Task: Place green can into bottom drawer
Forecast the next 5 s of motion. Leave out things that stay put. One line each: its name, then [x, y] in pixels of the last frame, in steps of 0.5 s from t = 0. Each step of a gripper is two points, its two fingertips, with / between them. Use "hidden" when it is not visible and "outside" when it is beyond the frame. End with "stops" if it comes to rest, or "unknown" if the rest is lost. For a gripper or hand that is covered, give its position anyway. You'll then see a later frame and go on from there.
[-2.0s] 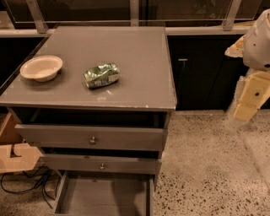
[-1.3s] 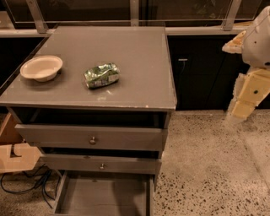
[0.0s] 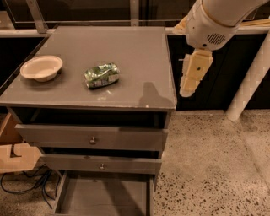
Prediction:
robot gripper: [185, 95]/[173, 32] [174, 85]/[163, 22] [171, 81]/[159, 19] [167, 80]/[150, 21] [157, 79]/[136, 23] [150, 75]/[131, 20] [142, 70]/[122, 16] [140, 70]/[120, 17] [135, 72]/[113, 19] [125, 76]/[103, 26] [121, 77]/[99, 27]

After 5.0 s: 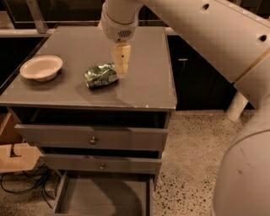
green can: [102, 76] [102, 76] [102, 76] [102, 76] [102, 76] [102, 76] [101, 76] [100, 74] [100, 70] [102, 66] [104, 61]
robot gripper: [121, 77]/[99, 27] [112, 76]/[89, 31] [109, 76]/[86, 32] [113, 87]/[91, 44] [114, 91]/[93, 48] [111, 90]/[88, 50] [109, 88]/[88, 55] [105, 83]/[93, 63] [105, 78]/[96, 63] [106, 74]/[98, 58] [108, 70]/[100, 53]

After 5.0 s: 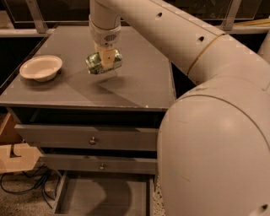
green can: [104, 61] [107, 63] [110, 65] [113, 73] [117, 82] [119, 94] [119, 113] [117, 120] [111, 129] [104, 140] [96, 151]
robot gripper: [108, 70]/[100, 53] [111, 72]/[103, 54] [113, 74]/[107, 56] [117, 83]/[111, 65] [120, 93]/[114, 73] [122, 105]/[117, 85] [123, 125]/[118, 104] [120, 132]/[116, 111] [113, 141]/[111, 121] [105, 151]/[103, 133] [96, 162]/[96, 145]

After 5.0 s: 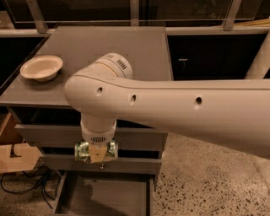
green can: [96, 151] [90, 158] [84, 165] [79, 171] [78, 173] [81, 176] [85, 179] [92, 181] [95, 185] [97, 188] [96, 193]
robot gripper: [96, 162]/[96, 145] [89, 169]/[90, 152] [83, 176]/[84, 159] [78, 181]/[80, 165] [76, 183]/[79, 167] [80, 185]/[83, 170] [83, 187]/[86, 173] [89, 189]/[93, 176] [92, 193]/[96, 180] [94, 196]/[99, 183] [93, 200]/[98, 188]

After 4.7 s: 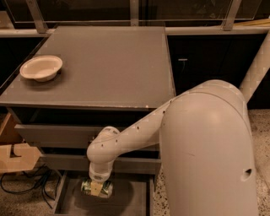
green can: [97, 188] [96, 195] [95, 200] [95, 202] [95, 205] [94, 204] [93, 202] [95, 201] [96, 202] stops
robot gripper: [94, 196]/[99, 183] [92, 203]/[97, 190] [91, 207]/[97, 195] [92, 209]/[98, 197] [92, 211]/[98, 200] [91, 210]/[98, 199] [90, 209]/[97, 198] [92, 207]/[99, 197] [93, 208]/[101, 198] stops

